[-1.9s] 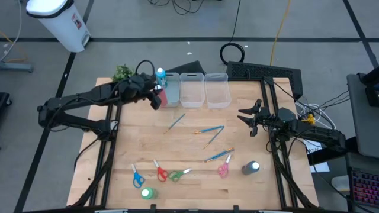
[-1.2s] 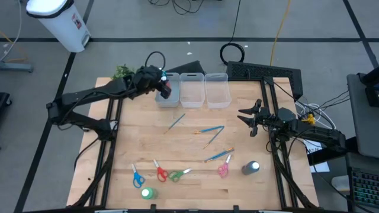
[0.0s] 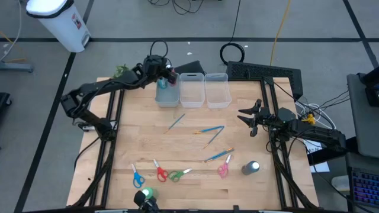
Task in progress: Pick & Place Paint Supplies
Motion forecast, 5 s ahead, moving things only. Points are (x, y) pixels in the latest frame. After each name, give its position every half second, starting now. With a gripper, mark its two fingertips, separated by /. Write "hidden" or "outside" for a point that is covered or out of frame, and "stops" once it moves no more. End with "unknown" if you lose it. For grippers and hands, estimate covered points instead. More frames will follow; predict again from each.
robot's left gripper: (168, 66)/(171, 68) (169, 67)/(173, 69) (169, 67)/(173, 69) (168, 69)/(172, 71) (169, 70)/(172, 72) (168, 70)/(174, 73) (168, 68)/(174, 72) (168, 65)/(175, 70) (166, 78)/(171, 85) (157, 94)/(160, 103) (146, 105)/(148, 114)

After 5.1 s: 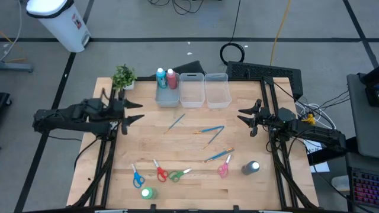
dark gray paint bottle: (250, 168) (250, 168) (250, 168) (250, 168) (250, 168) (250, 168) (250, 168) (246, 167) (237, 166) stops
robot's right gripper: (238, 117)/(239, 112) (238, 116)/(239, 111) (243, 116)/(242, 112) (255, 146)/(250, 137) (246, 153)/(242, 139) (264, 160)/(265, 151) (258, 171)/(258, 165) (251, 173)/(249, 168) (246, 167)/(244, 161) (244, 167)/(241, 157) (240, 171)/(237, 160)

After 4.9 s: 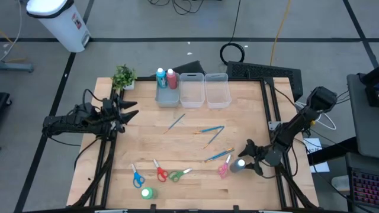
dark gray paint bottle: (237, 166) (237, 167) (236, 167) (236, 162) (232, 145) (223, 122) (219, 119) (215, 121) (211, 124) (208, 126) (206, 126)
robot's left gripper: (138, 103)/(139, 111) (137, 102)/(139, 110) (137, 102)/(139, 110) (136, 101)/(137, 109) (136, 100)/(137, 108) (137, 99)/(138, 108) (149, 97)/(151, 106) (154, 95)/(156, 102) (174, 96)/(177, 104) (200, 110)/(201, 120) (206, 114)/(206, 123)
robot's right gripper: (241, 169)/(238, 158) (238, 175)/(234, 164) (234, 176)/(231, 166) (234, 176)/(231, 169) (225, 149)/(226, 142) (214, 126)/(215, 120) (212, 124)/(213, 118) (205, 131)/(205, 125) stops

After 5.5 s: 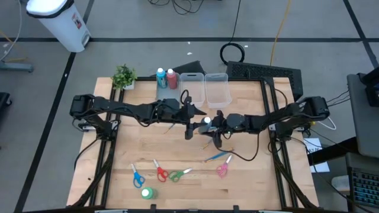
dark gray paint bottle: (205, 125) (203, 126) (203, 127) (203, 127) (203, 127) (203, 128) (204, 128) (197, 120) (187, 110) (176, 100) (164, 89)
robot's left gripper: (206, 114)/(207, 123) (205, 115)/(205, 124) (205, 119)/(205, 128) (201, 120)/(202, 129) (204, 119)/(204, 128) (204, 118)/(204, 127) (204, 121)/(204, 127) (202, 118)/(202, 123) (188, 102)/(190, 107) (175, 92)/(178, 96) (160, 82)/(163, 85)

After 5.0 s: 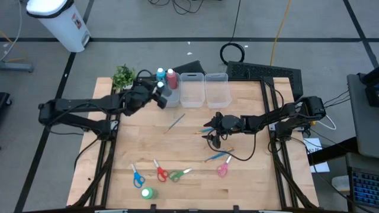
dark gray paint bottle: (164, 89) (168, 91) (171, 92) (171, 92) (172, 93) stops
robot's left gripper: (160, 82)/(163, 85) (165, 82)/(169, 85) (167, 84)/(171, 87) (168, 84)/(171, 87) (169, 86)/(172, 88) (169, 87)/(172, 89) (169, 86)/(173, 89) (172, 87)/(176, 90) (172, 87)/(176, 90) (171, 87)/(177, 91) (170, 85)/(177, 92)

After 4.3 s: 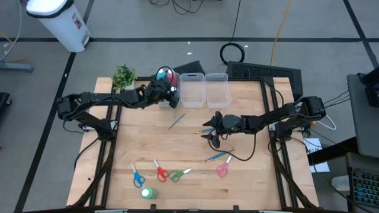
robot's left gripper: (172, 87)/(176, 91) (170, 86)/(177, 92) (170, 85)/(176, 92) (171, 88)/(177, 96) (171, 88)/(177, 95) (176, 107)/(177, 116) (163, 159)/(154, 169) (154, 173)/(145, 185) (154, 187)/(145, 199) (151, 190)/(144, 199) (149, 189)/(145, 195)
robot's right gripper: (200, 135)/(202, 125) (200, 135)/(202, 125) (200, 135)/(202, 125) (201, 139)/(201, 129) (202, 148)/(200, 136) (202, 148)/(200, 136) (201, 147)/(199, 136) (201, 147)/(199, 135) (200, 143)/(199, 132) stops

